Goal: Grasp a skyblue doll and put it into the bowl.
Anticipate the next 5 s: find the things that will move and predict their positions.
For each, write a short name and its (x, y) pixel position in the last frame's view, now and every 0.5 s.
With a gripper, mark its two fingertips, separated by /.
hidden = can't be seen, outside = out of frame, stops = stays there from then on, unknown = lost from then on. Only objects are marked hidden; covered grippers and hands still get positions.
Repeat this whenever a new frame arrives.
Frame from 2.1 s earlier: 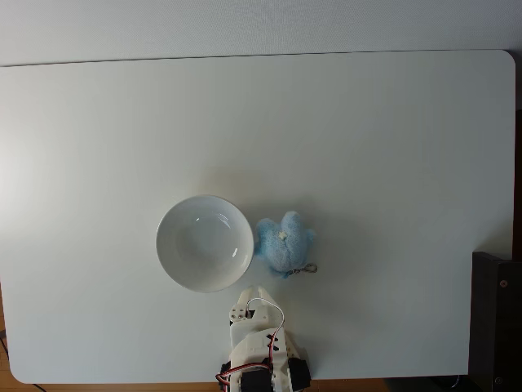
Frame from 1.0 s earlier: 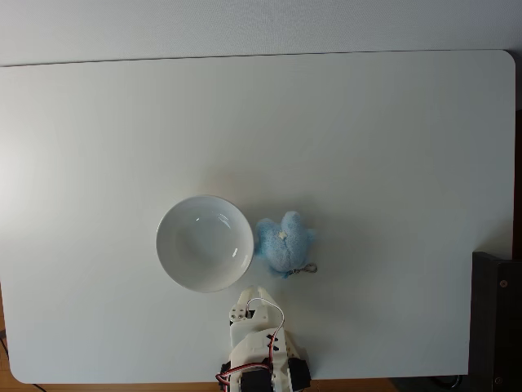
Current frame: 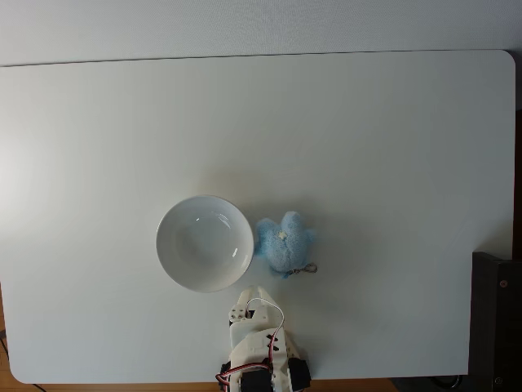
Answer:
gripper: (257, 271)/(257, 271) (257, 270)/(257, 270) (253, 258)/(253, 258) (251, 250)/(226, 252) (311, 272)/(228, 250) (322, 270)/(258, 240) (324, 263)/(261, 233) (326, 258)/(268, 232) (325, 252)/(304, 243) (324, 253)/(298, 241) (327, 267)/(284, 245)

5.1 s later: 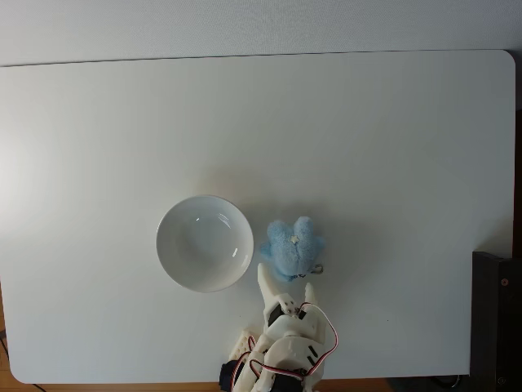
sky-blue plush doll: (294, 249) (294, 249) (293, 249) (291, 248) (289, 248) (290, 247) (301, 246) (313, 237) (290, 222) (233, 223) (197, 236)
gripper: (323, 272)/(281, 250) (323, 286)/(277, 262) (337, 256)/(292, 233) (329, 234)/(289, 216) (313, 229)/(272, 214) (311, 226)/(283, 217) (312, 224)/(302, 221) (326, 209)/(316, 206) (306, 190)/(293, 188) (203, 196)/(190, 200) (181, 214)/(170, 220)

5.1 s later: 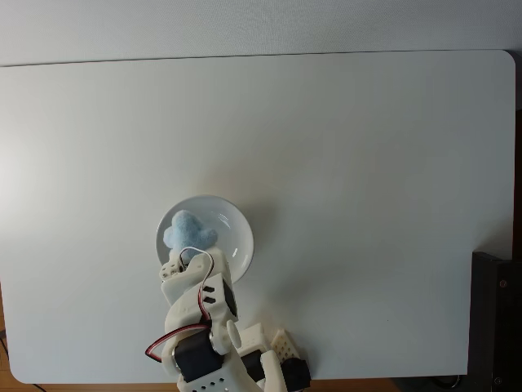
sky-blue plush doll: (190, 238) (188, 238) (200, 231) stops
gripper: (183, 214)/(171, 219) (182, 214)/(166, 221) (184, 220)/(120, 251) (195, 209)/(174, 217) (207, 268)/(201, 270) (269, 315)/(262, 315) (268, 249)/(263, 249) (268, 256)/(264, 256) (267, 262)/(264, 262) stops

